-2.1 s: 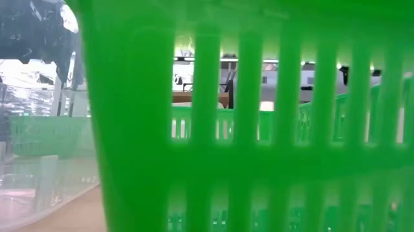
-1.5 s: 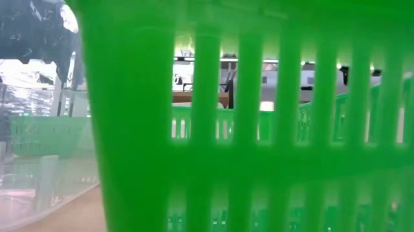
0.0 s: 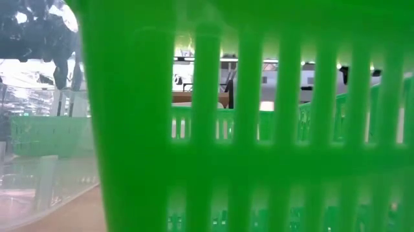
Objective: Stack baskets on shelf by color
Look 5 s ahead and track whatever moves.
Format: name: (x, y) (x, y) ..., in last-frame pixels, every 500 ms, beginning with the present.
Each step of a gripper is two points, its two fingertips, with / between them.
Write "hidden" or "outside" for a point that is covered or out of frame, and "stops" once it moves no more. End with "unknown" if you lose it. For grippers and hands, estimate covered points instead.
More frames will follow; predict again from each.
white plastic basket: (199, 126) (199, 126) (199, 126) (199, 126) (199, 126) (199, 126) (210, 112) (224, 90) (229, 57) (212, 43) (202, 63)
left gripper: (61, 89)/(75, 90) (64, 54)/(87, 55) (99, 49)/(121, 49) (132, 53)/(154, 53) (158, 94)/(180, 94) (165, 122)/(176, 122) (168, 106)/(176, 104) (174, 73)/(180, 71) (179, 32)/(184, 30) (176, 27)/(181, 26) (175, 50)/(179, 49)

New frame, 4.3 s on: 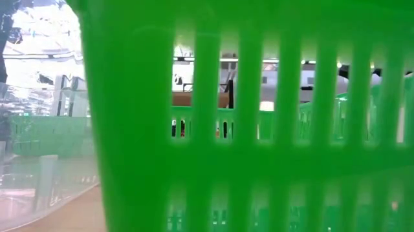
green slotted basket: (251, 116) (251, 116) (251, 116) (251, 116) (251, 116) (251, 116) (251, 116) (251, 116) (235, 118) (209, 121) (207, 122)
white plastic basket: (219, 35) (205, 55) (200, 68) (200, 70) (204, 72) (208, 74) stops
white plastic basket: (382, 128) (382, 128) (382, 128) (382, 128) (382, 128) (382, 128) (382, 128) (382, 128) (375, 127) (362, 126) (354, 126)
left gripper: (178, 19)/(183, 18) (175, 40)/(179, 39) (175, 56)/(179, 55) (175, 60)/(179, 59) (178, 64)/(183, 61) (182, 67)/(190, 60) (183, 66)/(193, 59) (174, 54)/(187, 49) (164, 31)/(177, 26) (157, 13)/(170, 7) (142, 8)/(160, 3)
right gripper: (353, 87)/(364, 87) (353, 87)/(364, 87) (353, 87)/(364, 87) (353, 87)/(364, 87) (353, 87)/(364, 87) (353, 87)/(364, 87) (357, 86)/(369, 85) (354, 88)/(369, 88) (325, 101)/(342, 101) (281, 99)/(295, 99) (288, 88)/(304, 88)

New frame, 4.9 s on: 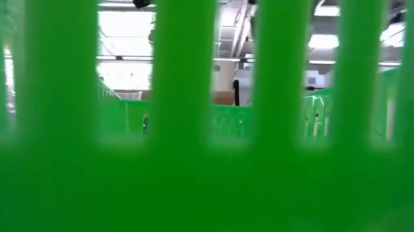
white plastic basket: (354, 126) (354, 126) (318, 125) (310, 125) (310, 125) (310, 125) (310, 125) hidden (259, 126) stops
left gripper: (140, 8)/(158, 3) (150, 5)/(165, 1) (187, 21)/(196, 12) (186, 53)/(195, 45) (182, 72)/(191, 67) (187, 89)/(197, 86) (190, 110)/(201, 107) (185, 116)/(195, 114) (182, 117)/(190, 116) stops
right gripper: (275, 84)/(291, 84) (340, 103)/(356, 103) (310, 106)/(323, 106) (304, 106)/(317, 106) (304, 108)/(317, 108) (304, 110)/(317, 110) (304, 112)/(317, 112) (296, 114)/(308, 114) (286, 115)/(297, 115) (283, 115)/(294, 115) (282, 115)/(293, 115)

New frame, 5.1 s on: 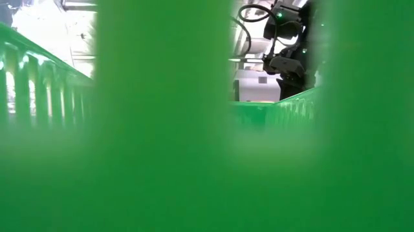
white plastic basket: (259, 126) (259, 126) hidden (262, 113) (261, 54) (248, 9) (221, 9) (204, 27) (202, 42) (209, 39) (207, 43)
left gripper: (181, 117)/(188, 116) (189, 117)/(194, 116) (197, 115)/(202, 113) (206, 100)/(211, 98) (205, 54)/(210, 51) outside (189, 6)/(193, 5) (177, 21)/(182, 19) (177, 35)/(182, 34) (183, 36)/(188, 34) (181, 38)/(186, 36)
right gripper: (282, 115)/(293, 115) (282, 115)/(293, 115) (285, 113)/(295, 113) (291, 106)/(301, 106) (297, 74)/(305, 71) (299, 56)/(307, 53) (296, 60)/(304, 57) stops

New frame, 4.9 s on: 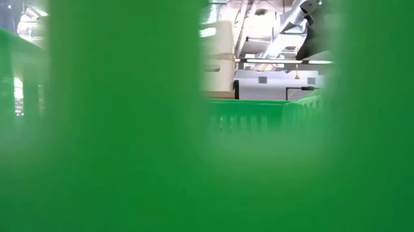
white plastic basket: (207, 40) (205, 53) (206, 66) stops
left gripper: (182, 35)/(186, 34) (180, 46)/(184, 44) (180, 58)/(186, 56) (179, 58)/(189, 55) (177, 59)/(191, 55) (170, 56)/(185, 53) (157, 52)/(173, 48) (147, 53)/(163, 50) (146, 57)/(162, 53) (147, 60)/(164, 57) (151, 62)/(167, 59)
right gripper: (296, 60)/(304, 57) (296, 60)/(304, 57) (296, 60)/(304, 57) (296, 60)/(304, 57) (299, 62)/(306, 59) (302, 67)/(309, 65) stops

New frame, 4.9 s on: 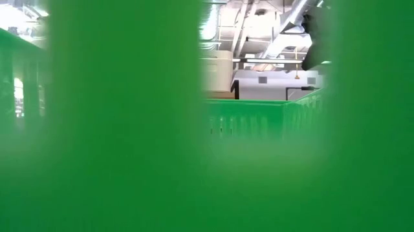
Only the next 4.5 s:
left gripper: (150, 62)/(166, 59) (155, 64)/(169, 61) (161, 66)/(173, 62) (166, 67)/(177, 64) (171, 68)/(181, 64) (175, 68)/(184, 64) (167, 61)/(180, 58) (154, 47)/(178, 42) (195, 42)/(250, 31) (241, 54)/(320, 52)
right gripper: (302, 70)/(309, 68) (302, 70)/(309, 68) (302, 70)/(309, 68) (302, 70)/(309, 68) (302, 70)/(309, 68) (304, 71)/(310, 69) (309, 72)/(316, 70) (342, 71)/(351, 70) outside outside

